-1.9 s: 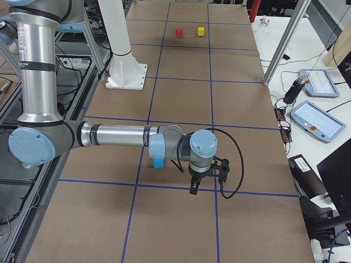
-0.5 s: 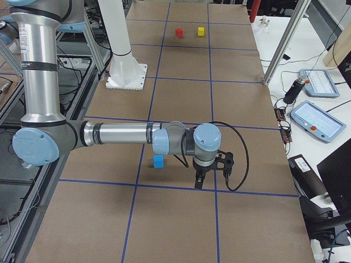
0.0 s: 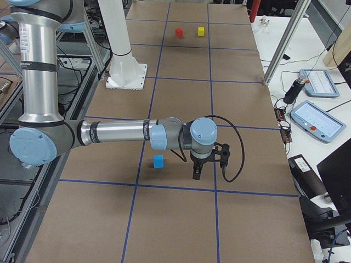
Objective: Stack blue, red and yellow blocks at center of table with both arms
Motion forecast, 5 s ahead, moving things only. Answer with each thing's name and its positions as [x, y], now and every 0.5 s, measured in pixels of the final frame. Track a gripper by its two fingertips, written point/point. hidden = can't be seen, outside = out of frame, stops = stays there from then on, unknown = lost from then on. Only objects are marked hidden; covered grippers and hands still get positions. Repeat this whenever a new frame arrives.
blue block: [159, 161] [159, 161] [159, 161] [159, 161] [159, 161] [159, 161] [159, 161] [160, 159] [165, 150] [193, 114] [198, 99]
robot's right gripper: [200, 155]/[197, 174] [190, 139]/[189, 157] [180, 145]/[179, 162] [169, 150]/[170, 166] [164, 147]/[164, 162] [161, 149]/[161, 164] [159, 153]/[159, 167] [159, 155]/[160, 165] [164, 147]/[165, 155] [194, 110]/[195, 117] [205, 82]/[207, 88]

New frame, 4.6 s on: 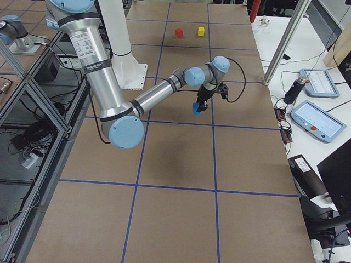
blue block: [197, 108] [198, 97] [199, 86] [199, 77] [196, 76] [196, 76] [197, 77] [197, 77] hidden hidden hidden
robot's left gripper: outside outside outside outside outside outside outside outside/[199, 4] [191, 12]/[192, 16] [186, 21]/[188, 26] [180, 24]/[182, 30]
robot's right gripper: [197, 104]/[198, 111] [205, 81]/[207, 86] [202, 78]/[202, 83] [199, 73]/[199, 78] [196, 73]/[196, 78] [196, 73]/[196, 77] [200, 66]/[201, 75] [213, 70]/[213, 80] [220, 89]/[222, 100] [221, 98]/[225, 109] [221, 99]/[224, 110]

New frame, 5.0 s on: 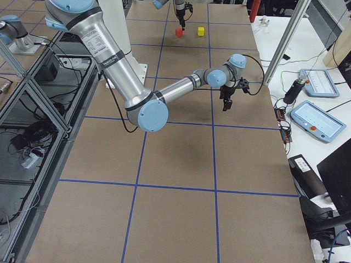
red block: [179, 33] [179, 33] [179, 33] [179, 33] [179, 33] [179, 32] [180, 30] [184, 34] [191, 44] [197, 55] [197, 61]
robot's left gripper: [181, 24]/[183, 30] [178, 25]/[180, 30] [178, 26]/[181, 31] [177, 28]/[179, 33] [176, 29]/[178, 34] [176, 30]/[177, 35] [177, 30]/[178, 33] [181, 32]/[181, 35] [188, 43]/[187, 47] [195, 56]/[195, 61] [196, 65]/[195, 69]
robot's right gripper: [221, 99]/[224, 110] [220, 101]/[223, 112] [220, 102]/[223, 113] [218, 103]/[221, 114] [217, 104]/[221, 114] [217, 105]/[220, 115] [217, 104]/[220, 115] [218, 104]/[221, 115] [222, 104]/[225, 115] [226, 114]/[229, 126] [227, 120]/[229, 133]

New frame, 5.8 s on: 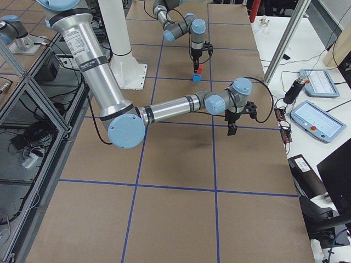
robot's left gripper: [194, 67]/[195, 72] [194, 68]/[195, 73] [195, 68]/[195, 73] [194, 68]/[195, 73] [194, 66]/[196, 74] [197, 62]/[199, 69] [202, 37]/[202, 44] [205, 21]/[205, 28] [205, 22]/[204, 28] [204, 24]/[204, 30] [203, 24]/[203, 30]

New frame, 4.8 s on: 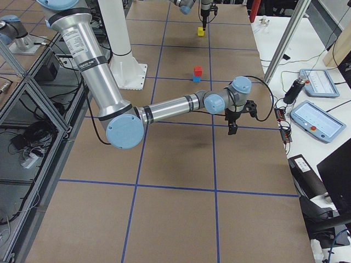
yellow block: [201, 31] [201, 31] [201, 31] [201, 31] [201, 31] [201, 31] [201, 31] [203, 31] [205, 37] [202, 52] [198, 62]
robot's left gripper: [204, 24]/[203, 30] [203, 25]/[202, 31] [203, 26]/[202, 32] [203, 26]/[203, 32] [202, 26]/[202, 32] [200, 29]/[201, 35] [200, 30]/[200, 34] [203, 29]/[204, 32] [204, 35]/[205, 39] [200, 52]/[200, 57] [197, 61]/[197, 66]

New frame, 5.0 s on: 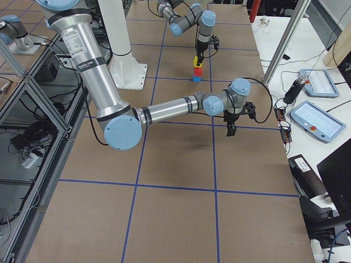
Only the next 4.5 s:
robot's left gripper: [197, 60]/[197, 66] [197, 63]/[197, 68] [197, 63]/[198, 68] [197, 61]/[198, 69] [198, 57]/[199, 66] [197, 35]/[198, 42] [204, 8]/[202, 15] outside outside outside
robot's right gripper: [225, 122]/[229, 135] [225, 122]/[229, 135] [226, 122]/[229, 135] [226, 122]/[229, 136] [226, 123]/[230, 136] [229, 125]/[232, 138] [229, 141]/[231, 157] [215, 163]/[216, 182] [204, 173]/[202, 192] [201, 175]/[199, 195]

